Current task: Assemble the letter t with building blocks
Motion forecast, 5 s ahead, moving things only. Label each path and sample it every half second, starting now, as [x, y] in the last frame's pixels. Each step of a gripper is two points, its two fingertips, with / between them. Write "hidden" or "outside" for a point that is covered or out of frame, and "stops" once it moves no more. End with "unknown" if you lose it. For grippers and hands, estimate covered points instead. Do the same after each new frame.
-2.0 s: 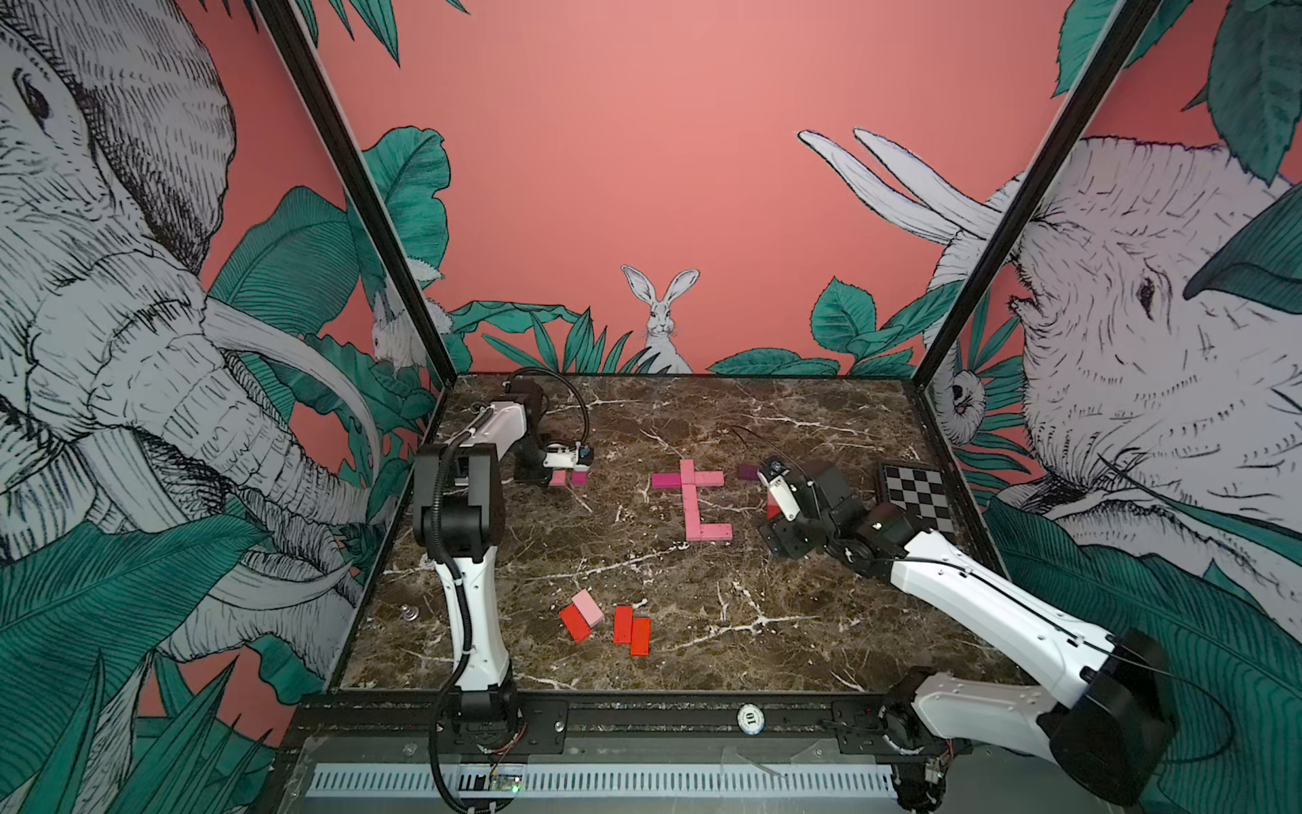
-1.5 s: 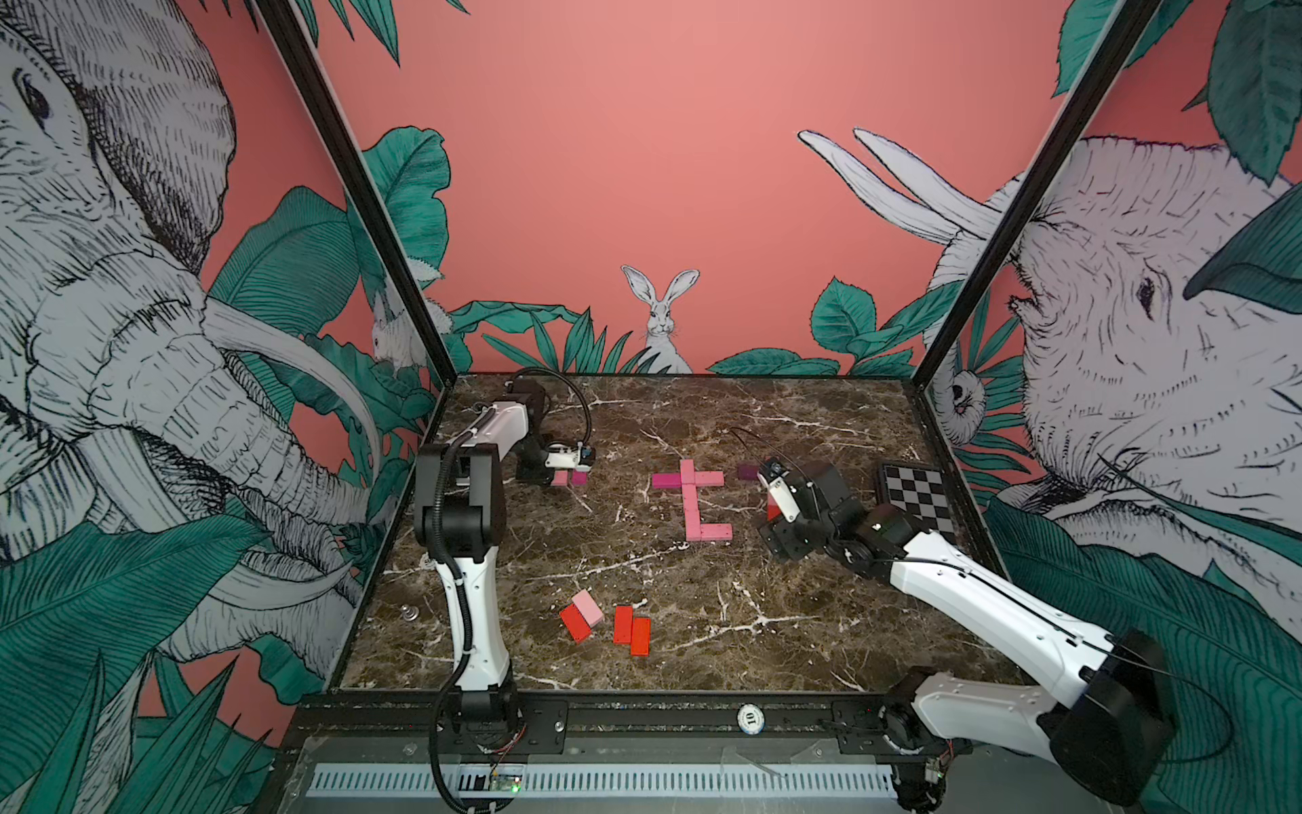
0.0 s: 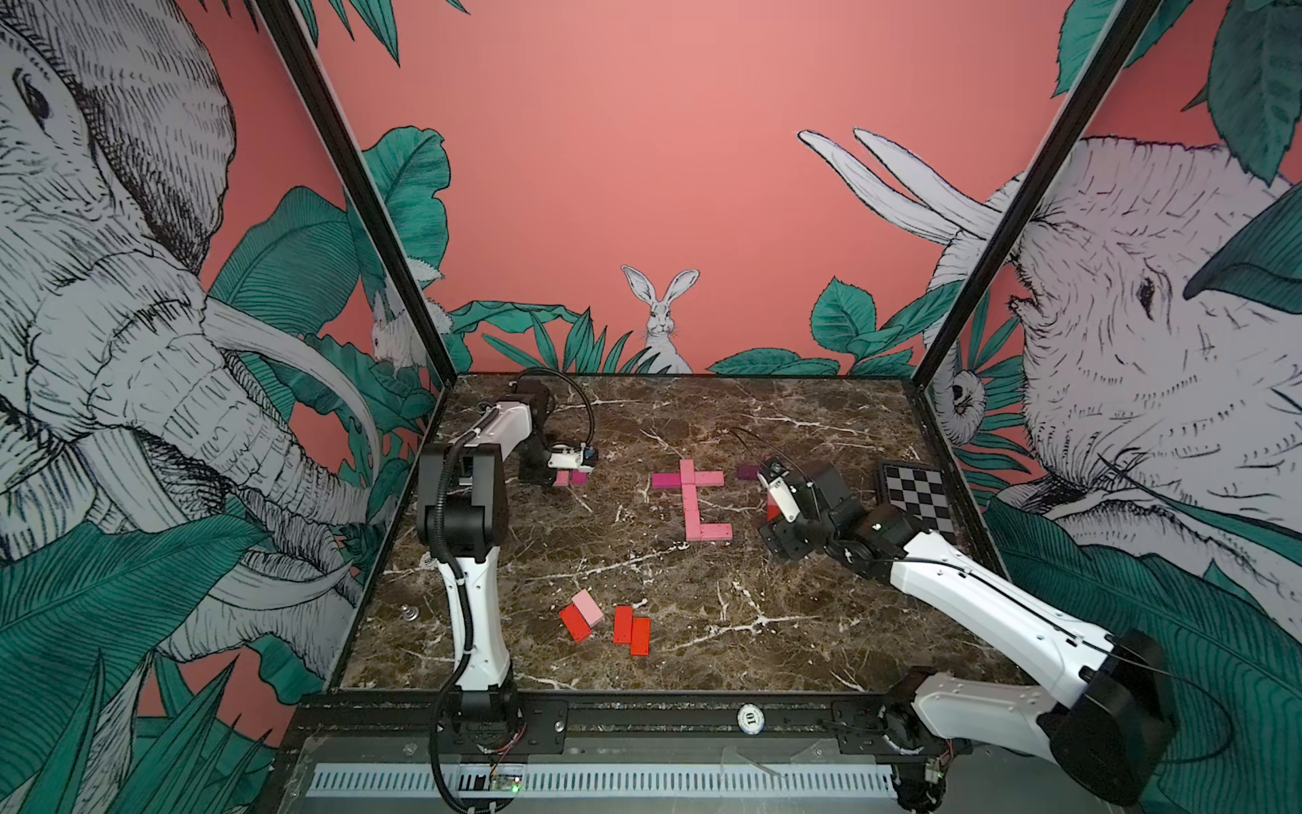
robot's left gripper: [552, 472]/[550, 485] [553, 471]/[551, 485] [553, 471]/[552, 485] [555, 471]/[554, 485] [556, 469]/[554, 485] [556, 470]/[554, 485] [556, 469]/[554, 485] [556, 463]/[555, 485] [556, 453]/[558, 491] [519, 400]/[554, 433] [544, 454]/[595, 471]

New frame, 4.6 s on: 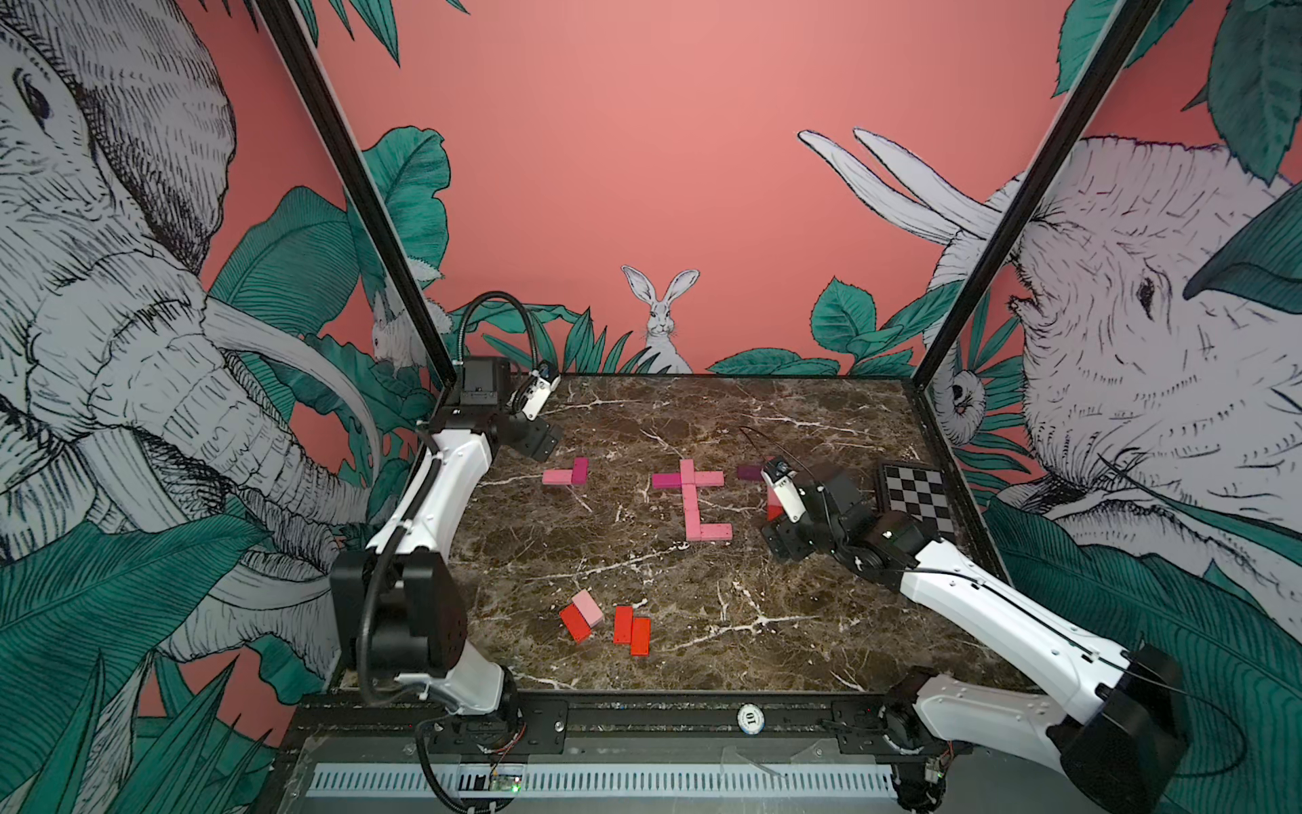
robot's left gripper: [516, 409]/[558, 436] [562, 477]/[613, 496] [580, 573]/[634, 586] [548, 618]/[603, 619] [545, 635]/[591, 631] [553, 643]/[591, 638] [554, 635]/[593, 630] [564, 623]/[594, 617] [564, 624]/[579, 621] [577, 554]/[594, 555] [585, 463]/[598, 471]

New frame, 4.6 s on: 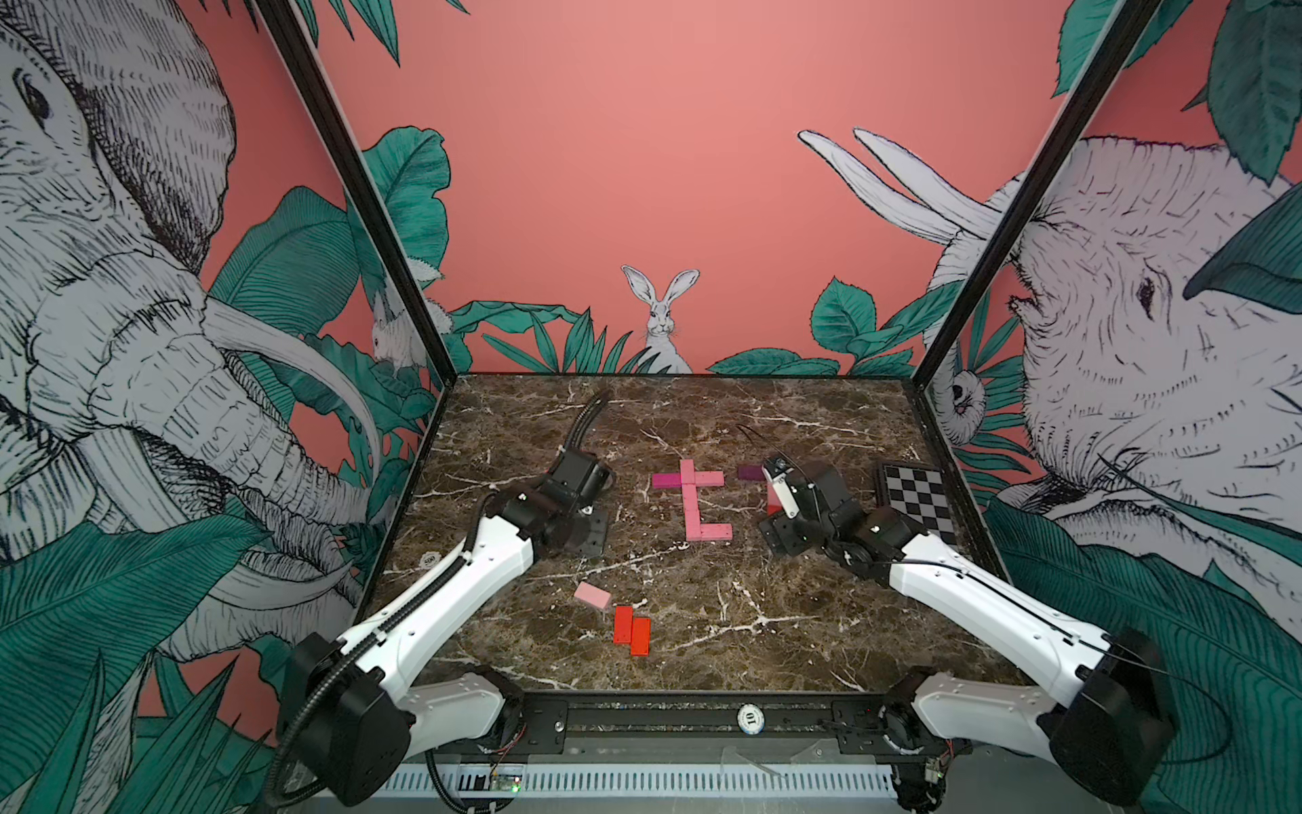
red block: hidden hidden [621, 445] [614, 461] [612, 467] [609, 473] stops
robot's left gripper: [576, 529]/[592, 532] [596, 452]/[608, 461] [615, 445]/[619, 458] [612, 457]/[613, 469] [611, 458]/[611, 470] [607, 466]/[607, 478] stops

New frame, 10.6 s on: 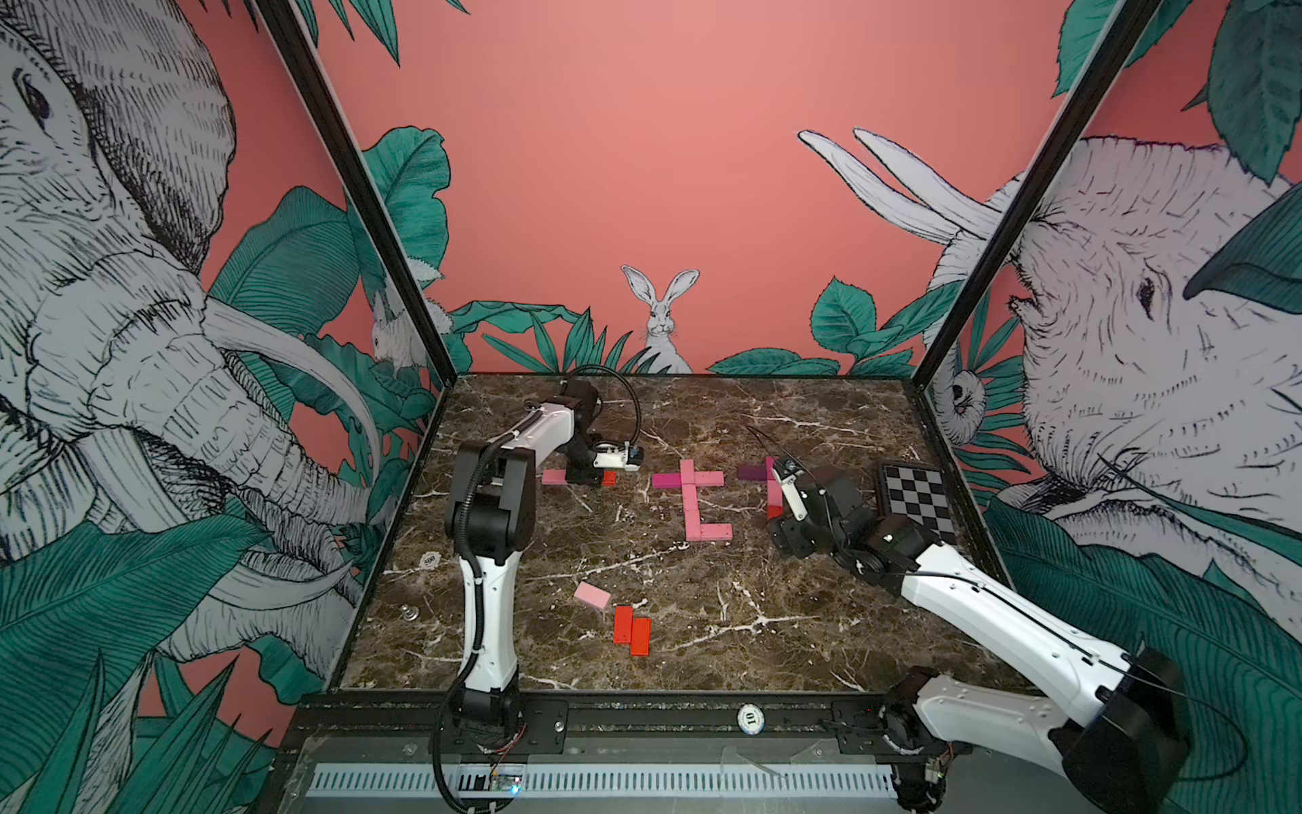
robot's left gripper: [598, 471]/[597, 486] [597, 470]/[596, 486] [597, 469]/[596, 486] [597, 469]/[596, 486] [597, 466]/[596, 486] [602, 465]/[601, 491] [603, 415]/[612, 459] [552, 399]/[597, 423] [578, 558]/[633, 563] [557, 626]/[609, 603] [571, 610]/[607, 587]

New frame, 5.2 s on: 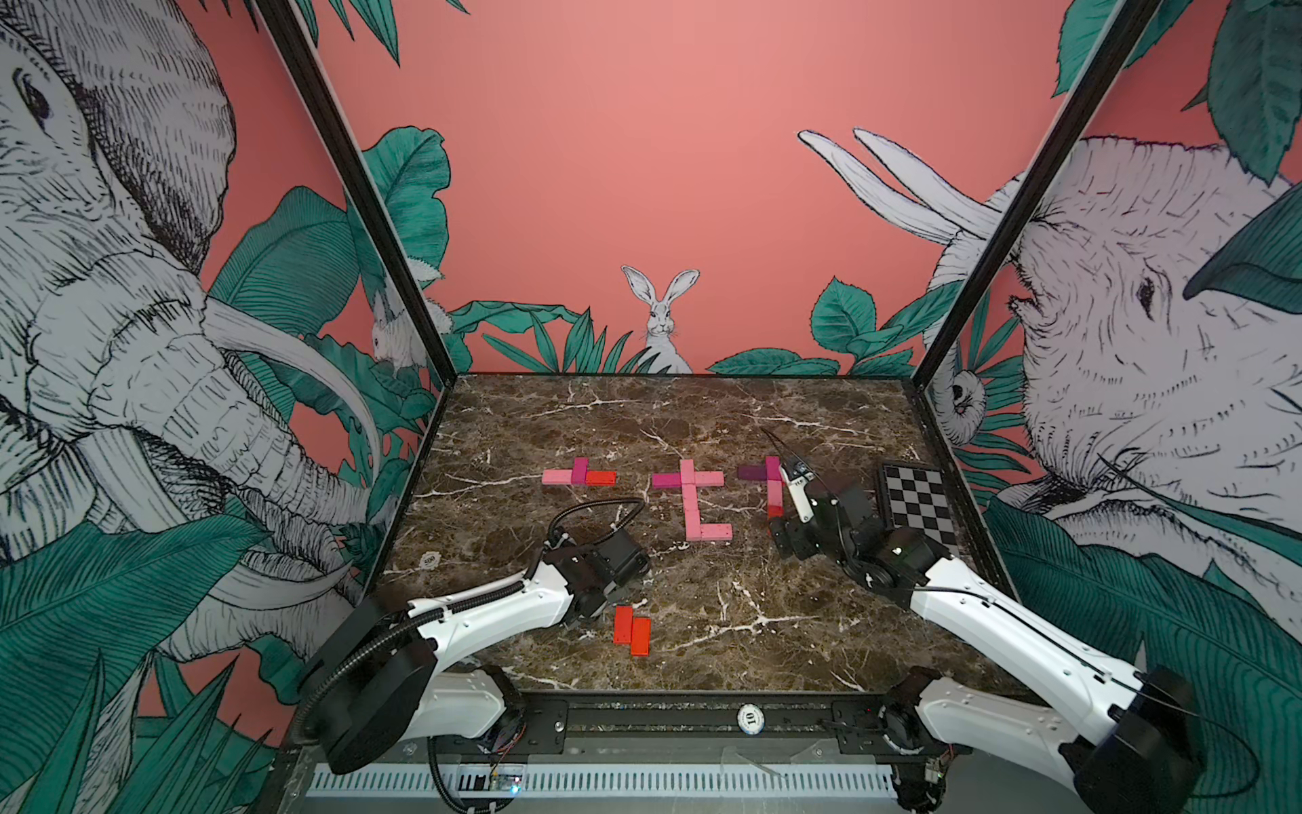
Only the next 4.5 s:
light pink block: [592, 596] [592, 596] [586, 572] [570, 519] [572, 515] [573, 511] [575, 505] stops
robot's left gripper: [574, 603]/[606, 582] [588, 595]/[603, 587] [580, 569]/[595, 564] [566, 513]/[581, 513] [569, 514]/[583, 515] [568, 508]/[582, 509] stops

